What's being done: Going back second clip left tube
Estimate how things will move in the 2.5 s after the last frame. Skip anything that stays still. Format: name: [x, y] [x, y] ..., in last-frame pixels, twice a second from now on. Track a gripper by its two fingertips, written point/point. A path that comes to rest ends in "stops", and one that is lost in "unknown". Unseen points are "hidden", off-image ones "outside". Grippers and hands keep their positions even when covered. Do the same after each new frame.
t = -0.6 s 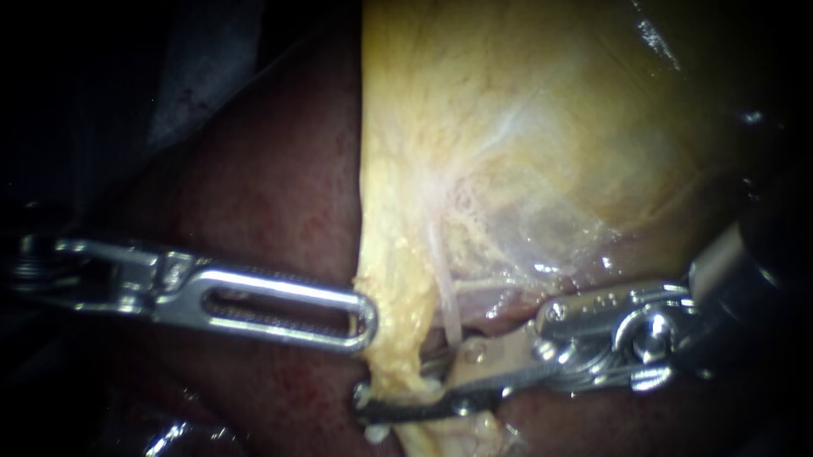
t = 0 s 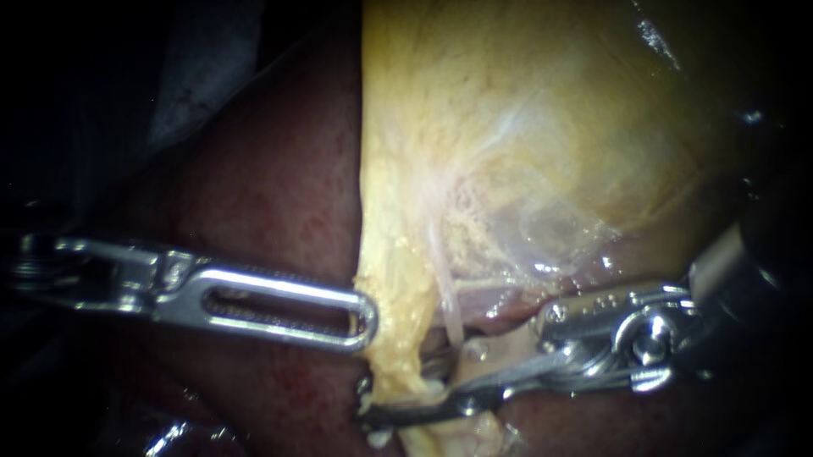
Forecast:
yellow tube (cystic duct): [400, 330] [403, 333] [403, 331] [406, 331] [422, 330] [452, 329]
white surgical clip: [408, 416] [409, 415] [409, 413] [412, 414] [423, 414] [434, 416]
left gripper: [376, 322]/[373, 314] [377, 322]/[375, 314] [378, 318]/[375, 310] [382, 319]/[380, 311] [406, 317]/[402, 312] [446, 308]/[442, 315]
right gripper: [362, 385]/[363, 420] [372, 361]/[366, 432] [465, 319]/[459, 397] [559, 243]/[565, 328] [581, 218]/[586, 303] [581, 220]/[583, 303]

